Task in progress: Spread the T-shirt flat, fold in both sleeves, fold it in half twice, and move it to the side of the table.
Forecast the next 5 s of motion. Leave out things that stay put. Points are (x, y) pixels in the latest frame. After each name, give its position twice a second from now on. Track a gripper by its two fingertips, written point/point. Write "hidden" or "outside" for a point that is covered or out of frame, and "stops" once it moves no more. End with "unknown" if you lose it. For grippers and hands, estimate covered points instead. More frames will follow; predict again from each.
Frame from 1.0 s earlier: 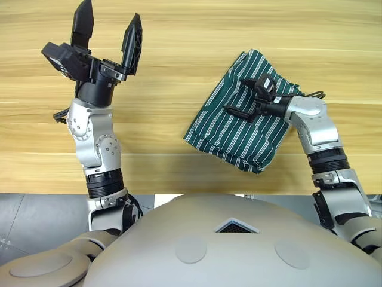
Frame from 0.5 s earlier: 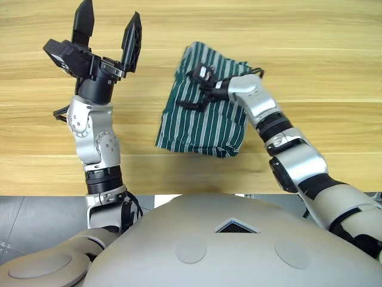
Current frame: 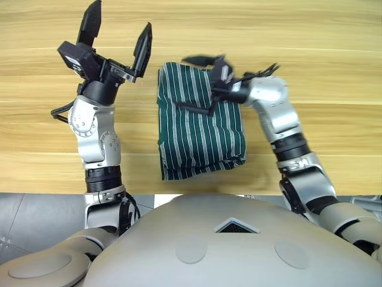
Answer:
green striped T-shirt: (200, 121) (200, 121) (200, 121) (200, 121) (200, 120) (201, 118) (210, 123) (211, 103) (210, 98) (210, 97) (232, 94)
left gripper: (99, 0)/(149, 22) (133, 86)/(151, 117) (158, 129)/(160, 163) (169, 142)/(167, 168) (173, 146)/(170, 161) (175, 143)/(173, 149) (167, 148)/(167, 154) (172, 93)/(172, 89) (175, 89)/(173, 78) (142, 61)/(132, 49) (126, 48)/(110, 34)
right gripper: (173, 103)/(181, 60) (234, 137)/(234, 100) (250, 151)/(245, 117) (242, 150)/(236, 125) (239, 147)/(235, 133) (238, 142)/(237, 137) (257, 145)/(256, 139) (253, 90)/(253, 95) (247, 78)/(245, 90) (227, 72)/(227, 98) (237, 68)/(233, 96)

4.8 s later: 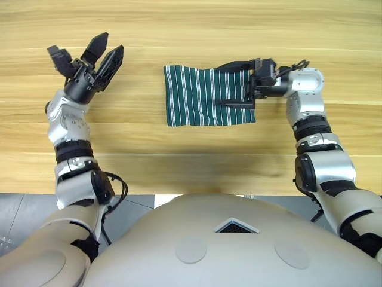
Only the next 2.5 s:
green striped T-shirt: (209, 96) (265, 89) (321, 83) (351, 94) (347, 88) (347, 88)
left gripper: (122, 45)/(107, 32) (131, 53)/(114, 37) (139, 61)/(120, 42) (148, 55)/(125, 40) (140, 26)/(107, 21) (140, 25)/(106, 18)
right gripper: (216, 69)/(217, 102) (269, 67)/(258, 88) (323, 66)/(298, 73) (358, 66)/(330, 66) (343, 9)/(308, 17) (336, 14)/(300, 22)

